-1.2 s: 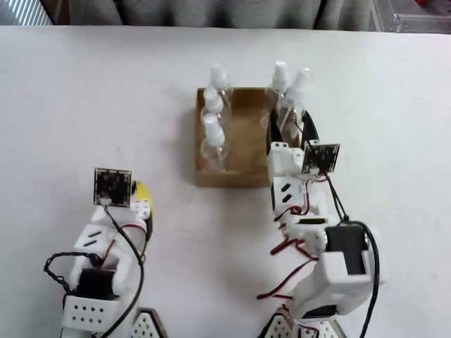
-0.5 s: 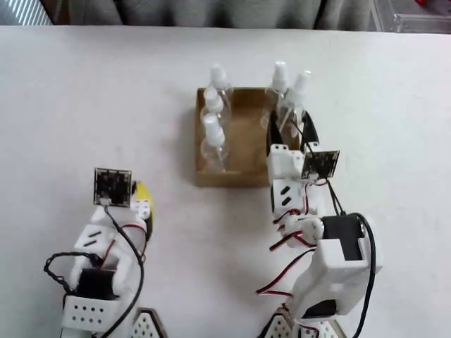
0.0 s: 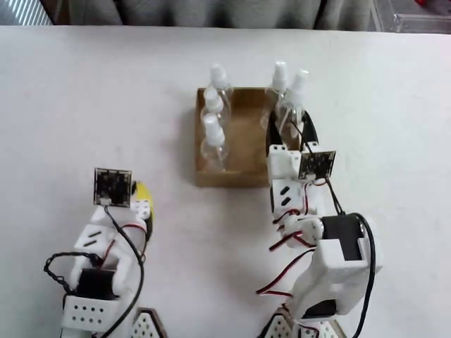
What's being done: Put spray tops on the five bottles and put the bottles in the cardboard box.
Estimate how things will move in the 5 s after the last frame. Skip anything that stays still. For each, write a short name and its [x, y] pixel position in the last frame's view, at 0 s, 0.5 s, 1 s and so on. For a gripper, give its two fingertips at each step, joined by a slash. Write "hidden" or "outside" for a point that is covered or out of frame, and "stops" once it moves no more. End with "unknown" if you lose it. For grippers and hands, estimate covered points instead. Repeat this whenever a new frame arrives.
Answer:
clear spray bottle: [290, 110] [288, 111] [286, 113] [284, 117] [285, 120] [286, 123] [283, 125] [285, 128] [289, 137] stops
right gripper: [273, 110]/[304, 110] [271, 111]/[303, 111] [269, 114]/[300, 114] [267, 119]/[299, 118] [267, 121]/[298, 120] [268, 123]/[300, 121] [266, 126]/[297, 124] [267, 128]/[300, 126] [272, 132]/[311, 130] stops

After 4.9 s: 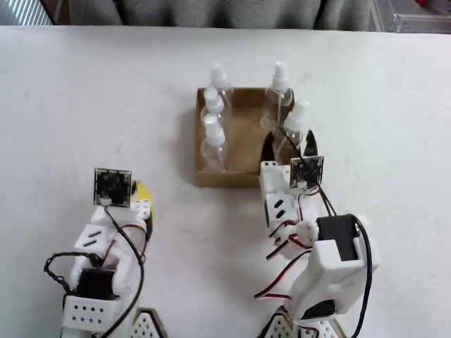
left gripper: [134, 182]/[139, 181] [134, 182]/[139, 181] [134, 182]/[139, 181] [134, 182]/[139, 181] [134, 182]/[139, 181] [134, 182]/[139, 181] [134, 185]/[139, 185] [135, 199]/[140, 198] [138, 223]/[143, 223] stops
right gripper: [271, 132]/[310, 129] [276, 133]/[316, 132] [283, 134]/[327, 131] [293, 130]/[338, 130] [298, 124]/[343, 125] [297, 138]/[332, 137] [287, 172]/[300, 171] [273, 215]/[285, 214] [273, 234]/[279, 234] stops

